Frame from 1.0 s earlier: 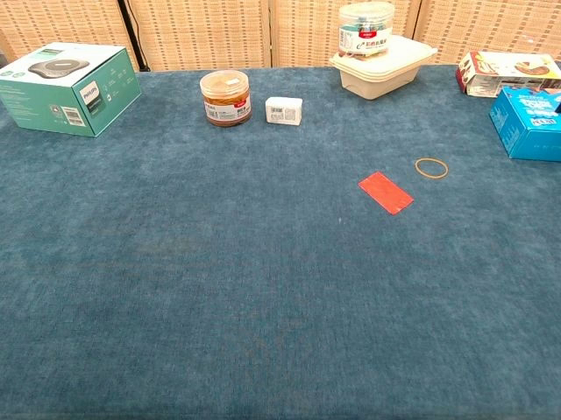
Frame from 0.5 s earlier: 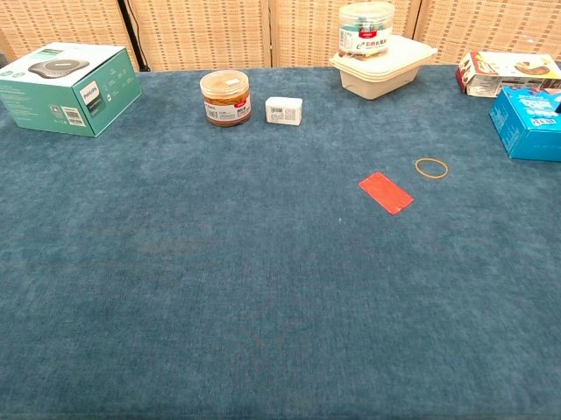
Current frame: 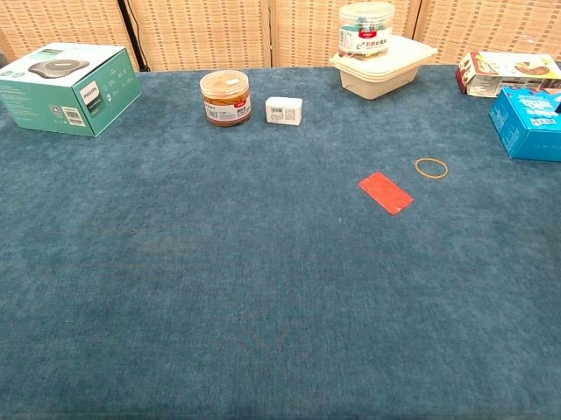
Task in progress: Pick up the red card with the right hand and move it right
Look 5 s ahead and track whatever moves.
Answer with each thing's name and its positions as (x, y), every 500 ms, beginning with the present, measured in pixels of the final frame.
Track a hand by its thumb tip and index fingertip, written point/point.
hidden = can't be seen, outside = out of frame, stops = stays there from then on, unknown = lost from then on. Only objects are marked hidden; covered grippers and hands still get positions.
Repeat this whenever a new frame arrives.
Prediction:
right robot hand: outside (500, 183)/(440, 105) (433, 198)/(373, 139) (423, 213)/(358, 149) (408, 216)/(344, 149) (396, 216)/(335, 148) (395, 202)/(337, 135) (394, 202)/(334, 131) (394, 221)/(328, 151) (390, 206)/(328, 134) (396, 179)/(336, 108)

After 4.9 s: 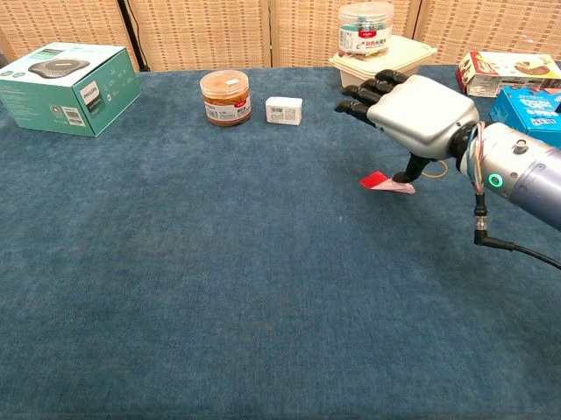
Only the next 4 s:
red card: (387, 183) (387, 181) (386, 182) (384, 182) (384, 182) (387, 170) (389, 108) (430, 77) (529, 89)
right robot hand: (395, 178)/(337, 108) (396, 180)/(333, 106) (395, 176)/(371, 154) (392, 178)/(387, 172) (391, 177)/(388, 172) (391, 155)/(389, 150) (403, 92)/(401, 87) (446, 54)/(419, 0) (552, 56)/(530, 0)

